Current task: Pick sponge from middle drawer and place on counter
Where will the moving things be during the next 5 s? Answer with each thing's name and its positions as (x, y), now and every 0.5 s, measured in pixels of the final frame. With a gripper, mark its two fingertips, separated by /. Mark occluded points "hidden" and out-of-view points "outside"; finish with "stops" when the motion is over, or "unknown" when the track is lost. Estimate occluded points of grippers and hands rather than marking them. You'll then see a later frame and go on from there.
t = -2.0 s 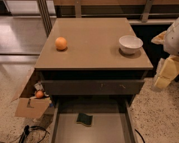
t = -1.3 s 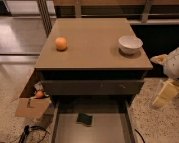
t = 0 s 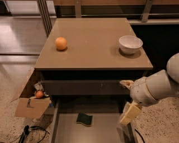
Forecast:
white robot gripper with yellow fingers: (120, 82)/(121, 124) (111, 89)/(111, 129) (109, 92)/(106, 131) (107, 93)/(102, 131) (101, 96)/(95, 132) (98, 99)/(89, 129) (95, 101)/(85, 129) (94, 102)/(84, 130) (91, 105)/(82, 133) (92, 111)/(81, 138) (91, 111)/(80, 137)

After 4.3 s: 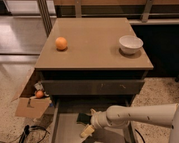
green and yellow sponge: (84, 120) (84, 120) (84, 120) (84, 119) (84, 118) (85, 116) (84, 116) (83, 116) (83, 116) (84, 116) (90, 113)
white robot gripper with yellow fingers: (91, 109)/(81, 137) (91, 112)/(81, 138) (89, 110)/(79, 135) (90, 111)/(78, 136) (91, 112)/(79, 134) (91, 112)/(79, 132) (91, 112)/(80, 130) (89, 114)/(81, 127) (88, 115)/(82, 125) (89, 114)/(84, 124) (96, 111)/(89, 122)

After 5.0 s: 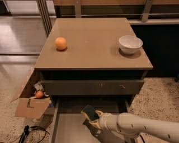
green and yellow sponge: (90, 113) (95, 108) (97, 104) (97, 103) (96, 98) (96, 91) (97, 87) (92, 77) (88, 68) (84, 60) (81, 51)
white robot gripper with yellow fingers: (96, 111)/(89, 122) (100, 106)/(95, 117) (102, 102)/(97, 114) (102, 100)/(97, 112) (101, 94)/(97, 108) (101, 86)/(98, 101) (102, 81)/(99, 97) (97, 70)/(96, 87) (94, 60)/(93, 78) (89, 53)/(90, 70) (86, 42)/(88, 59)

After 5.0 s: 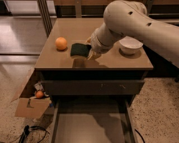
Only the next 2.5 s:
green and yellow sponge: (81, 51) (79, 50) (79, 49) (80, 50) (80, 51) (81, 56)
white robot gripper with yellow fingers: (86, 42)/(88, 59) (84, 40)/(87, 57) (84, 40)/(87, 56) (84, 41)/(87, 56) (83, 43)/(88, 58) (83, 39)/(91, 64)

